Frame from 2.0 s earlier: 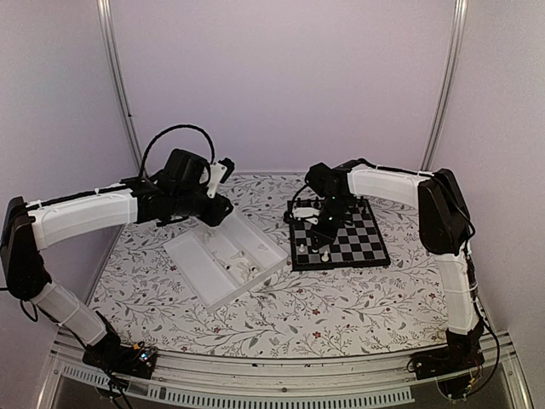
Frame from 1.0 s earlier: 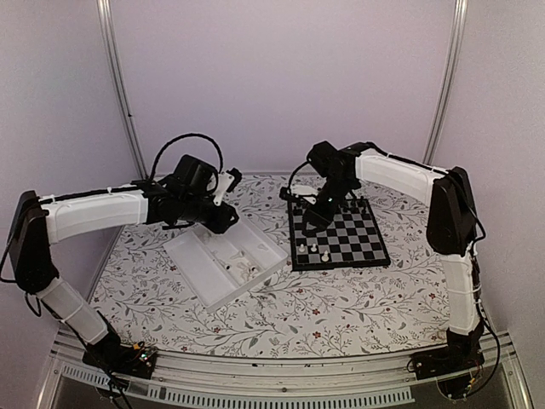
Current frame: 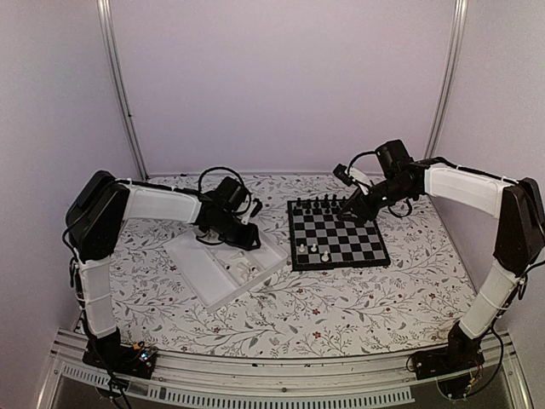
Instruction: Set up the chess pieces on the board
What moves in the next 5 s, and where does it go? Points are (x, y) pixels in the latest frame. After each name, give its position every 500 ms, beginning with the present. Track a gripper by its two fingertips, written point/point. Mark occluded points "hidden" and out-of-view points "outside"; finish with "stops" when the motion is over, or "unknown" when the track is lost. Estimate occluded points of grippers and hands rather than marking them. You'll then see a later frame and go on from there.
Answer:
robot's left gripper: (251, 244)/(259, 246) (259, 241)/(265, 242) (257, 246)/(262, 247) (258, 246)/(260, 246) (260, 216)/(261, 216) (271, 208)/(273, 207) (273, 205)/(275, 204) (267, 210)/(271, 207) (273, 237)/(280, 240) (257, 239)/(266, 243) (256, 244)/(264, 248)
robot's right gripper: (338, 218)/(343, 209) (338, 219)/(344, 210) (338, 219)/(343, 210) (336, 219)/(341, 211) (308, 210)/(313, 202) (283, 205)/(289, 197) (279, 207)/(281, 204) (286, 217)/(286, 217) (324, 233)/(327, 226) (326, 303)/(325, 290) (324, 299)/(324, 286)

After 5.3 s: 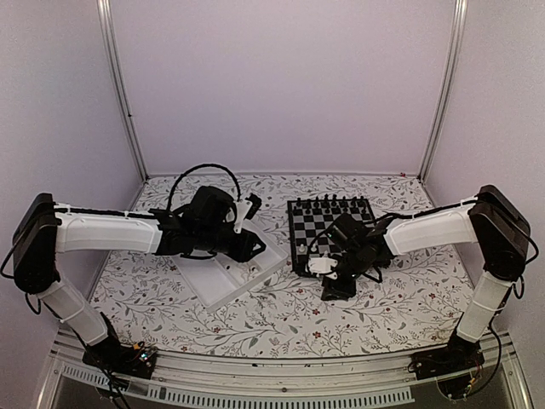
robot's left gripper: (256, 244)/(264, 248) (256, 245)/(265, 248) (259, 247)/(267, 251) (264, 249)/(273, 253) (269, 250)/(277, 255) (269, 250)/(277, 255) (269, 250)/(277, 255) (268, 251)/(276, 256) (267, 254)/(275, 259) stops
robot's right gripper: (325, 297)/(326, 284) (327, 293)/(329, 284) (330, 286)/(331, 282) (334, 278)/(334, 275) (329, 280)/(330, 276) (326, 277)/(327, 272) (325, 274)/(326, 268) (321, 278)/(322, 270) (319, 285)/(319, 275) (319, 291)/(319, 281) (322, 293)/(322, 284)

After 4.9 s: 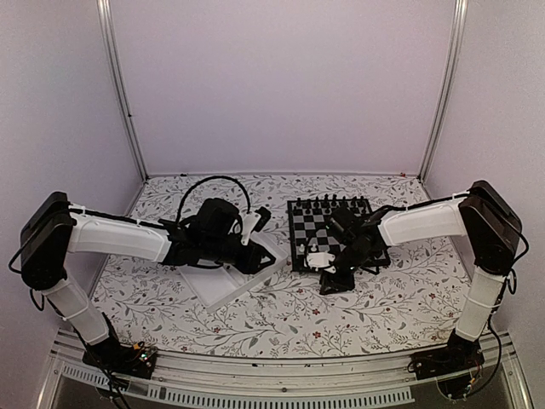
white pawn: hidden hidden hidden hidden hidden hidden hidden (306, 248) (312, 246) (313, 247) (323, 238)
robot's left gripper: (266, 256)/(275, 262) (278, 264)/(286, 272) (291, 265)/(295, 276) (297, 270)/(298, 279) (298, 271)/(299, 279) (294, 274)/(295, 282) (294, 276)/(295, 280) (300, 250)/(302, 253) (308, 244)/(310, 248) (309, 245)/(311, 249) (300, 233)/(306, 243)
robot's right gripper: (322, 293)/(322, 284) (331, 276)/(333, 266) (344, 257)/(346, 247) (346, 255)/(348, 245) (346, 255)/(348, 246) (345, 256)/(347, 247) (349, 246)/(351, 238) (328, 237)/(330, 233) (315, 246)/(316, 245) (314, 245)/(314, 244) (322, 241)/(322, 241)

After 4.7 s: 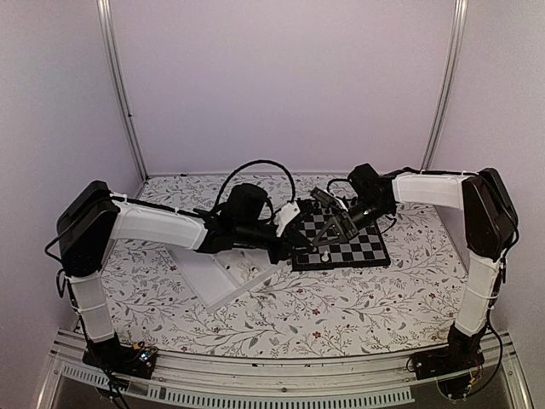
white pawn: (313, 246) (328, 235) (332, 232) (325, 246) stops
white chess piece: (236, 264) (236, 264) (236, 264) (236, 264) (236, 264) (236, 264) (236, 264) (236, 264) (236, 264) (236, 264) (245, 251)
robot's left gripper: (309, 244)/(311, 249) (292, 220)/(299, 230) (254, 199)/(266, 208) (237, 210)/(250, 219) (235, 208)/(248, 216) (235, 208)/(248, 216) (231, 213)/(244, 221) (215, 246)/(226, 252) (229, 252)/(238, 258) (238, 256)/(242, 259) (237, 247)/(239, 249)
robot's right gripper: (314, 244)/(314, 244) (329, 233)/(330, 232) (335, 230)/(336, 228) (324, 244)/(325, 243) (324, 248)/(325, 247) (325, 250)/(327, 245) (322, 241)/(326, 233) (341, 223)/(345, 216) (335, 229)/(338, 221) (335, 229)/(337, 221) (327, 232)/(328, 224)

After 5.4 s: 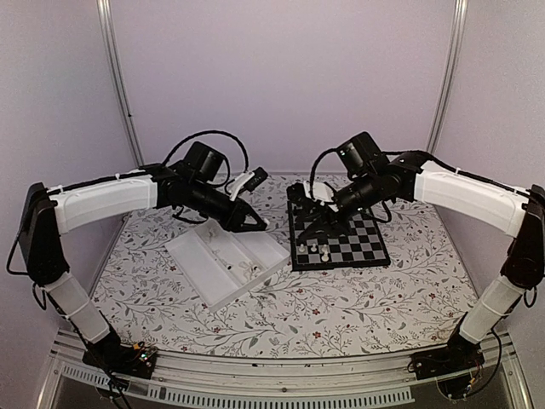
white chess piece: (266, 223) hidden hidden hidden hidden (309, 227) (321, 222) (334, 227) (347, 245) (355, 253) (357, 254)
robot's left gripper: (263, 228)/(264, 229) (274, 247)/(275, 247) (279, 248)/(279, 248) (269, 238)/(273, 240) (285, 220)/(291, 232) (300, 224)/(304, 233) (310, 227)/(311, 229) (333, 224)/(334, 226) (348, 242)/(349, 243) (352, 251)/(353, 253) (356, 248)/(357, 250)
robot's right gripper: (301, 239)/(298, 223) (285, 253)/(280, 235) (280, 251)/(277, 242) (295, 245)/(295, 239) (305, 238)/(303, 234) (305, 238)/(303, 234) (311, 242)/(308, 231) (383, 205)/(391, 195) (386, 200)/(396, 190) stops

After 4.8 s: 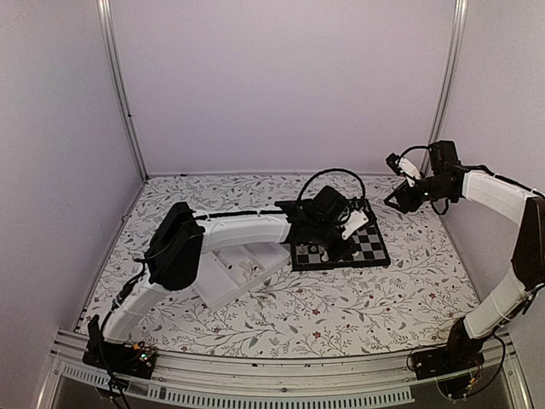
robot's left gripper: (354, 249)/(355, 251) (357, 250)/(358, 252) (355, 249)/(359, 255) (355, 252)/(358, 256) (356, 254)/(359, 257) (356, 251)/(361, 258) (325, 194)/(335, 204) (218, 227)/(230, 231) (204, 227)/(215, 229) (203, 236)/(215, 238) (206, 240)/(213, 241)
robot's right gripper: (385, 202)/(396, 192) (385, 204)/(395, 194) (384, 205)/(394, 196) (384, 206)/(394, 197) (384, 207)/(394, 197) (383, 208)/(393, 199) (382, 210)/(391, 200) (375, 213)/(383, 204) (370, 218)/(377, 209) stops

